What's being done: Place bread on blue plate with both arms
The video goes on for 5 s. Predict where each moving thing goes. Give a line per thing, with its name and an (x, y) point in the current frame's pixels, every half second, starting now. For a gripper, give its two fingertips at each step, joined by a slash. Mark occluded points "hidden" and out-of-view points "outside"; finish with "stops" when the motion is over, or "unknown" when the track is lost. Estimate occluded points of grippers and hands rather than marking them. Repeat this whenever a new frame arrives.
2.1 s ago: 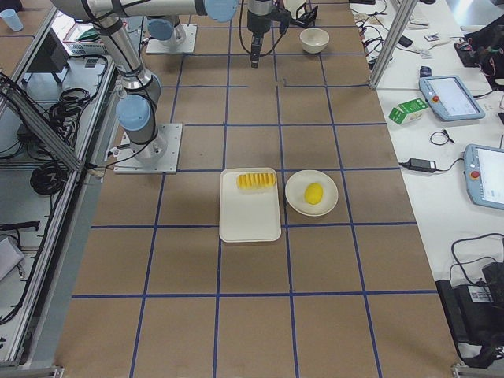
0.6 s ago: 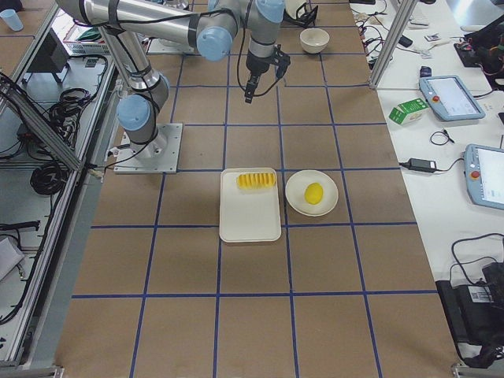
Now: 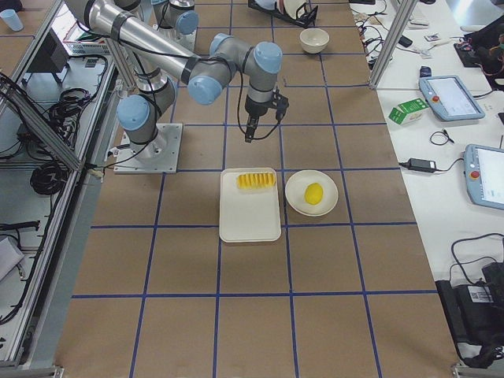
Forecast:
ridged yellow bread: (256, 180) (256, 180) (256, 180) (256, 179) (255, 176) (257, 169) (264, 142) (269, 110) (270, 87) (268, 77) (267, 73)
blue plate: (266, 2) (266, 2) (266, 2) (266, 2) (266, 2) (266, 2) (266, 2) hidden hidden hidden (272, 48)
right gripper: (248, 143)/(249, 137) (249, 161)/(249, 155) (249, 179)/(250, 172) (250, 186)/(251, 179) (250, 181)/(251, 175) (253, 172)/(253, 167) (259, 146)/(260, 141) (263, 114)/(263, 109) (264, 90)/(264, 85) (262, 80)/(263, 75) (262, 76)/(262, 71)

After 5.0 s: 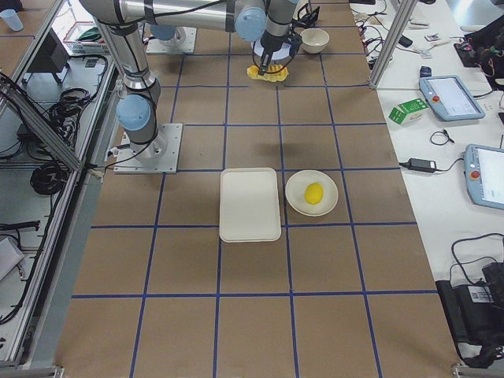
blue plate: (272, 48) (265, 69) (263, 78) stops
left gripper: (269, 39)/(269, 36) (263, 59)/(263, 56) (260, 58)/(260, 55) (258, 42)/(258, 39) (256, 28)/(256, 25) outside outside outside outside outside outside

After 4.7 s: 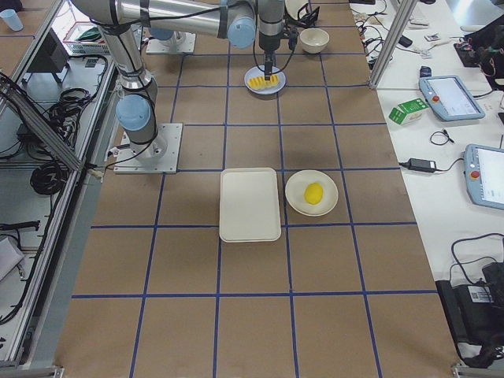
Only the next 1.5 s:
right gripper: (268, 80)/(268, 76) (262, 77)/(262, 72) (256, 74)/(256, 69) (253, 72)/(253, 68)

